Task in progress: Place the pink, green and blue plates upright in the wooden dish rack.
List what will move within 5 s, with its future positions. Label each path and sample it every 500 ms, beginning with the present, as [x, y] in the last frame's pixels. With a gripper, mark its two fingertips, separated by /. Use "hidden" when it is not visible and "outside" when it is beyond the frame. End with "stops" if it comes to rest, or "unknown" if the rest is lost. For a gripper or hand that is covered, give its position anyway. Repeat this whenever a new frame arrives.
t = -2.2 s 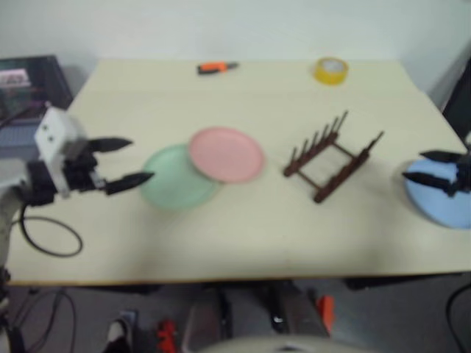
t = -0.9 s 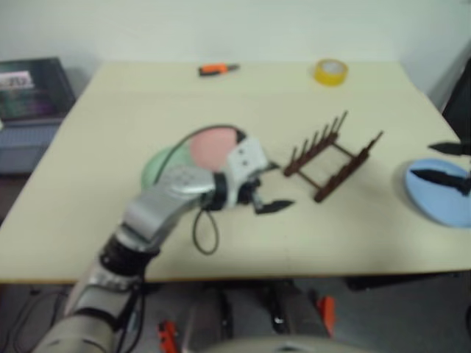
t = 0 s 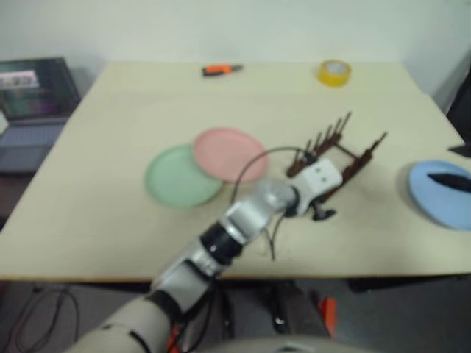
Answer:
dark wooden dish rack: [331, 160] [331, 160] [331, 159] [328, 160] [328, 165] [340, 181] stops
left gripper: [315, 179]/[336, 213] [312, 180]/[331, 211] [312, 186]/[322, 200] [304, 187]/[310, 196] [295, 190]/[300, 198] [301, 204]/[305, 212] [301, 203]/[305, 211] [294, 188]/[298, 216] [293, 190]/[296, 214] [303, 210]/[305, 214] [311, 214]/[313, 217]
right gripper: [448, 149]/[427, 175] [453, 154]/[433, 181] [454, 153]/[432, 179] [452, 152]/[430, 178] [449, 153]/[427, 178] [446, 157]/[422, 182] [444, 161]/[420, 186] [443, 162]/[420, 187] [433, 176]/[419, 192] [407, 202]/[405, 204] [379, 213]/[378, 215]

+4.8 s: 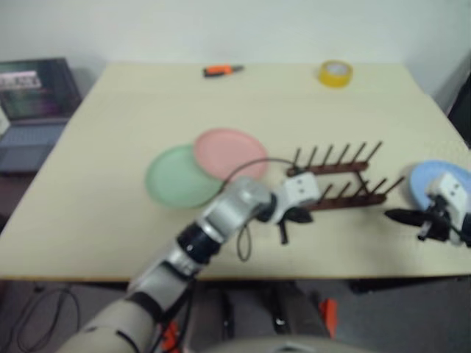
dark wooden dish rack: [338, 179] [337, 179] [333, 174] [329, 166] [327, 156] [325, 152] [326, 148] stops
left gripper: [311, 216]/[313, 220] [310, 210]/[312, 213] [308, 206]/[310, 209] [304, 196]/[307, 199] [302, 183]/[305, 186] [302, 179]/[305, 182] [301, 175]/[303, 178] [305, 160]/[308, 164] [259, 126]/[271, 145] [212, 109]/[229, 133] [195, 110]/[214, 132]
right gripper: [385, 212]/[384, 214] [371, 211]/[370, 213] [362, 197]/[361, 199] [353, 189]/[351, 191] [345, 181]/[344, 183] [341, 177]/[339, 179] [337, 174]/[336, 176] [335, 189]/[334, 191] [334, 177]/[328, 192] [324, 159]/[314, 189] [320, 156]/[307, 192]

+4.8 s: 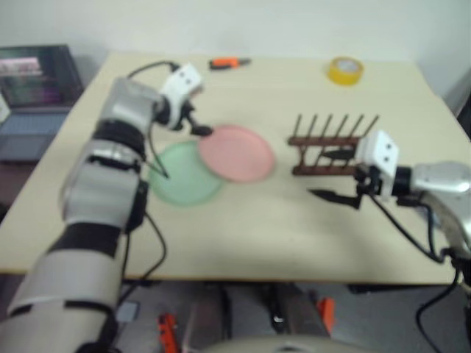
pink plate: [235, 153] [235, 153] [235, 152] [235, 151] [235, 151] [235, 151] [234, 150] [231, 153] [229, 154] [227, 151] [220, 141]
left gripper: [194, 106]/[214, 132] [197, 116]/[215, 132] [199, 120]/[210, 128] [202, 115]/[206, 118] [197, 104]/[212, 118] [195, 105]/[214, 123] [195, 117]/[213, 134] [200, 126]/[209, 135] [204, 129]/[208, 132] [204, 121]/[208, 124] [199, 106]/[202, 109]
right gripper: [320, 154]/[307, 190] [320, 159]/[307, 194] [319, 160]/[306, 194] [319, 159]/[305, 193] [317, 161]/[302, 194] [313, 167]/[298, 198] [311, 170]/[296, 203] [311, 170]/[296, 204] [311, 170]/[296, 203] [311, 169]/[297, 200] [305, 162]/[290, 195]

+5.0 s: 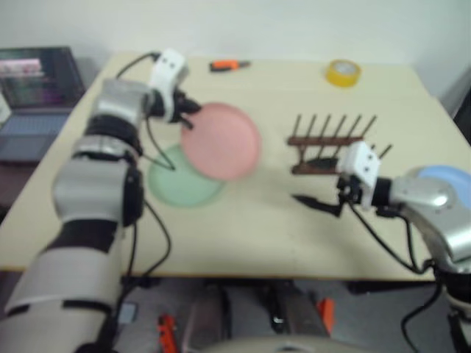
pink plate: [220, 141] [230, 120] [240, 111] [240, 108] [236, 109] [235, 118] [235, 114] [234, 110] [247, 54] [329, 14] [387, 19]
left gripper: [199, 106]/[202, 109] [210, 76]/[214, 79] [220, 65]/[224, 68] [220, 63]/[224, 66] [214, 65]/[219, 68] [200, 51]/[217, 64] [178, 25]/[198, 47] [156, 0]/[180, 30] [139, 12]/[166, 42] [152, 32]/[174, 67] [162, 47]/[182, 81]
right gripper: [305, 162]/[290, 195] [250, 126]/[242, 171] [235, 137]/[231, 166] [232, 150]/[230, 160] [230, 154]/[229, 156] [229, 154]/[228, 156] [229, 150]/[228, 153] [228, 147]/[227, 149] [243, 94]/[240, 97] [347, 26]/[344, 27] [415, 2]/[412, 4]

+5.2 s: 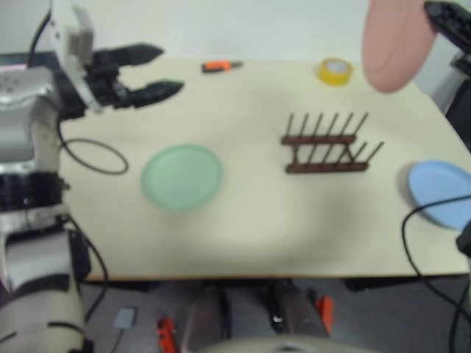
pink plate: [400, 31] [403, 65] [400, 79] [398, 89] [396, 99] [392, 103] [389, 110] [383, 114] [380, 124] stops
left gripper: [165, 51]/[185, 85] [171, 61]/[189, 93] [172, 64]/[190, 96] [174, 67]/[191, 99] [175, 70]/[192, 103] [175, 71]/[191, 104] [175, 75]/[191, 107] [175, 79]/[192, 110] stops
right gripper: [426, 3]/[424, 6] [423, 49]/[421, 52] [420, 63]/[417, 66] [417, 74]/[415, 77] [414, 84]/[412, 87] [410, 89]/[408, 92] [407, 94]/[405, 96] [400, 101]/[397, 104] [406, 110]/[393, 104] [438, 99]/[422, 96] outside

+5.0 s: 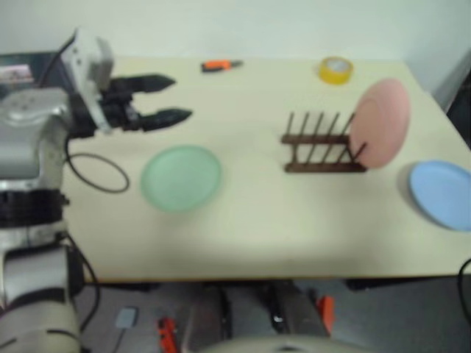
green plate: [183, 176] [183, 176] [183, 176] [183, 176] [187, 157] [194, 124] [202, 90] [210, 101] [206, 103] [210, 103] [223, 72]
left gripper: [177, 82]/[194, 112] [152, 99]/[173, 122] [138, 147]/[158, 160] [149, 161]/[162, 167] [157, 141]/[163, 144] [161, 103]/[166, 105] [166, 64]/[170, 66] [174, 72]/[179, 74] [171, 75]/[176, 77] [165, 69]/[186, 82] [109, 4]/[138, 32]
right gripper: outside [344, 112]/[333, 141] [307, 134]/[294, 166] [307, 136]/[293, 167] [286, 132]/[274, 166] [251, 127]/[241, 163] [216, 121]/[209, 161] [213, 135]/[213, 158] [211, 145]/[211, 151] [213, 141]/[212, 144] [219, 112]/[218, 115]

